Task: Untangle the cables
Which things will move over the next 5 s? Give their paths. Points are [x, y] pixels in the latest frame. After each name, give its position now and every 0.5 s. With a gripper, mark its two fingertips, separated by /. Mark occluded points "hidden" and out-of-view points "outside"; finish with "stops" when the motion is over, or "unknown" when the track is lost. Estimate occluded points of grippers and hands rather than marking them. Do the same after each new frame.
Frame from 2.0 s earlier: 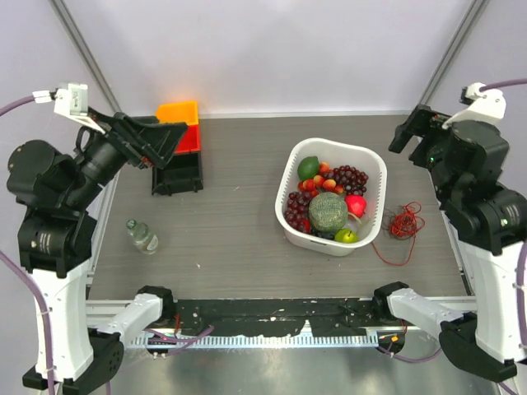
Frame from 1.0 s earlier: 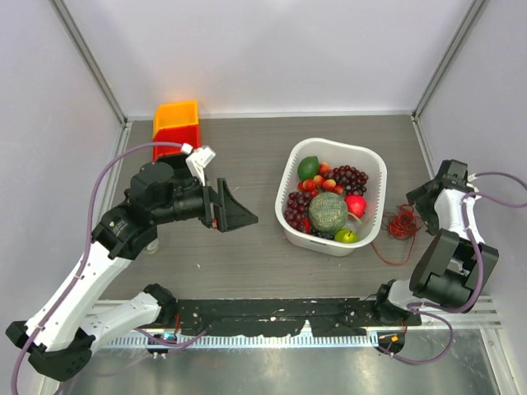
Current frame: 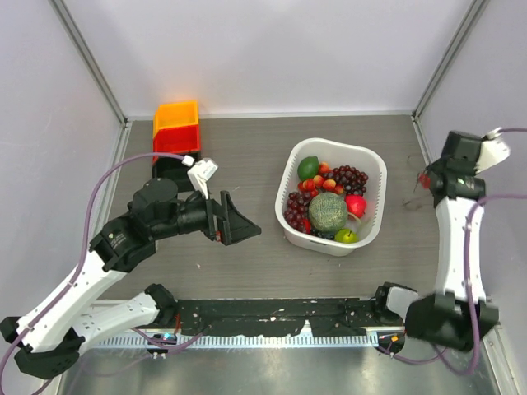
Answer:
red cable: [426, 179] [348, 191] [271, 202] [234, 224] [239, 231] [239, 230] [239, 230] [234, 233] [231, 238] [236, 236] [236, 234]
brown cable: [422, 181] [346, 198] [270, 215] [233, 235] [234, 238] [234, 238] [234, 238] [229, 237] [212, 214] [180, 159] [150, 137]
black cable: [416, 194] [340, 218] [264, 241] [222, 245] [224, 246] [225, 247] [225, 247] [223, 248] [220, 250] stops
robot's left gripper: [243, 220]/[261, 229] [219, 214]/[235, 223] [187, 213]/[201, 220] [183, 234]/[203, 231] [210, 251]/[229, 249] [219, 252]/[238, 249] [228, 251]/[232, 251] [228, 234]/[229, 234] [207, 182]/[207, 183] [160, 123]/[161, 123] [81, 74]/[81, 75]
robot's right gripper: [440, 172]/[441, 173] [384, 94]/[385, 94] [232, 174]/[233, 174] [235, 229]/[236, 228] [239, 235]/[250, 231] [245, 233]/[255, 230] [249, 241]/[257, 238] [233, 243]/[243, 239] [231, 232]/[240, 230] [239, 233]/[248, 231] [242, 234]/[251, 231]

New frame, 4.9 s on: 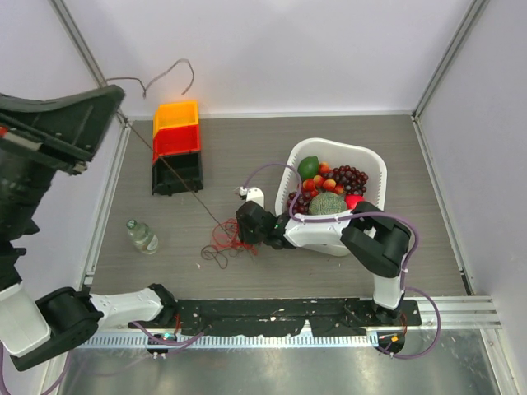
brown cable: [165, 136] [116, 138] [135, 136] [119, 136] [127, 139] [144, 148] [156, 154] [166, 156] [193, 176] [227, 222] [246, 240]
robot's left gripper: [125, 85]/[125, 85] [51, 53]/[51, 54] [93, 55]/[94, 55] [87, 65]/[87, 65] [82, 73]/[82, 74] [114, 79]/[115, 79] [124, 81]/[124, 81] [129, 82]/[129, 82] [139, 90]/[140, 90] [219, 208]/[220, 208] [229, 217]/[235, 217]
robot's right gripper: [242, 234]/[251, 232] [243, 231]/[252, 228] [237, 221]/[252, 214] [245, 224]/[259, 210] [193, 247]/[202, 230] [194, 224]/[205, 204] [194, 197]/[208, 176] [188, 198]/[203, 181] [201, 202]/[201, 202] [223, 198]/[223, 198] [225, 190]/[225, 190]

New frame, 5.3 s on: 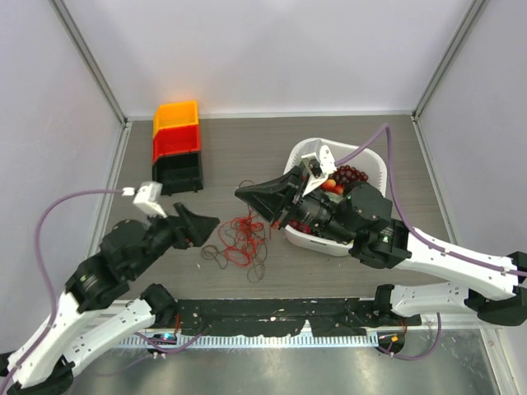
brown cable: [251, 237] [246, 222] [245, 224] [239, 222] [237, 224] [232, 229] [226, 251] [212, 269] [212, 271] [213, 272] [216, 274]
robot's left gripper: [198, 218]/[219, 218] [197, 205]/[215, 225] [240, 204]/[253, 231] [248, 214]/[252, 220] [251, 214]/[255, 219] [235, 221]/[236, 222] [239, 226]/[240, 227] [234, 240]/[234, 240] [230, 246]/[231, 246] [231, 250]/[231, 251] [233, 255]/[234, 256]
robot's right gripper: [237, 189]/[237, 189] [238, 195]/[238, 195] [232, 195]/[232, 195] [226, 196]/[226, 196] [226, 190]/[226, 190] [262, 196]/[262, 196] [257, 244]/[267, 234] [263, 230]/[281, 209] [235, 237]/[248, 211] [237, 262]/[246, 234] [243, 238]/[248, 230]

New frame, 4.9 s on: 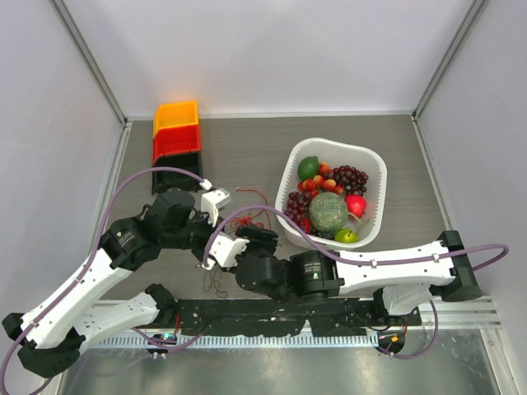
brown cable: [214, 274] [221, 273] [253, 254] [241, 254] [240, 255] [237, 253] [231, 249] [229, 232] [220, 184] [182, 140] [177, 150]
robot's left gripper: [233, 254]/[234, 255] [231, 249]/[237, 255] [219, 224]/[231, 243] [249, 213]/[257, 227] [254, 218]/[258, 230] [254, 223]/[255, 224] [247, 220]/[247, 221] [238, 198]/[239, 198] [212, 154]/[213, 153] [166, 103]/[168, 102] [164, 105]/[165, 105]
robot's right gripper: [241, 242]/[250, 224] [248, 239]/[248, 239] [268, 224]/[268, 224] [264, 225]/[264, 225] [263, 223]/[263, 223] [262, 223]/[262, 223] [245, 235]/[245, 235] [262, 219]/[285, 202] [267, 212]/[290, 196] [298, 217]/[320, 203] [306, 220]/[328, 207]

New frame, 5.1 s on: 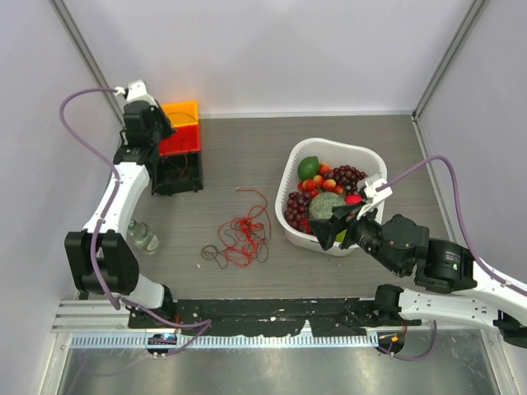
brown cable: [177, 152] [173, 164] [173, 170] stops
robot's left gripper: [167, 120]/[168, 120] [162, 138]/[162, 137] [169, 155]/[170, 154] [172, 158]/[173, 158] [171, 165]/[171, 165] [168, 179]/[168, 179] [177, 159]/[178, 158] [173, 167]/[187, 163] [164, 156]/[185, 148] [141, 165]/[163, 153] [161, 172]/[170, 169]
robot's right gripper: [307, 220]/[330, 208] [306, 222]/[328, 210] [306, 222]/[328, 211] [307, 221]/[329, 210] [308, 221]/[330, 210] [307, 221]/[329, 210] [304, 222]/[326, 211] [302, 223]/[324, 212] [299, 226]/[320, 214] [289, 232]/[310, 220] [288, 236]/[307, 222]

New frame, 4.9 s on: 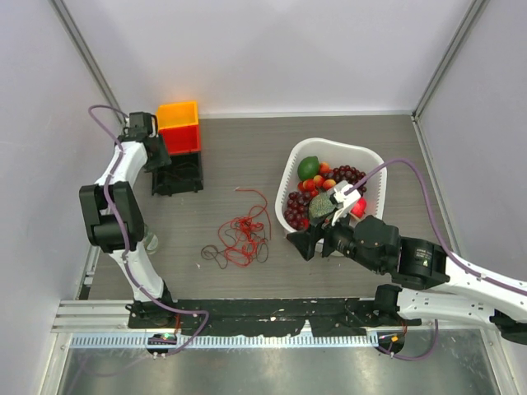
red cable: [245, 233] [245, 233] [245, 233] [245, 233] [245, 233] [245, 233] [245, 235] [246, 235] [248, 238] [249, 241] [250, 243]
black cable: [229, 249] [229, 249] [229, 249] [229, 249] [229, 249] [227, 247] [205, 222] [161, 196] [154, 199] stops
robot's left gripper: [156, 169]/[168, 165] [177, 177]/[183, 175] [167, 157]/[191, 147] [195, 245]/[212, 236] [199, 262]/[211, 251] [204, 249]/[205, 249] [191, 217]/[192, 217] [108, 172]/[109, 172] [121, 170]/[122, 169] [117, 170]/[118, 170] [108, 170]/[108, 170]
robot's right gripper: [289, 235]/[308, 221] [282, 239]/[301, 224] [266, 247]/[286, 233] [236, 257]/[253, 243] [229, 263]/[244, 251] [227, 264]/[243, 252] [236, 252]/[240, 249] [245, 248]/[245, 248] [244, 258]/[251, 253] [208, 226]/[219, 213] [216, 230]/[225, 220]

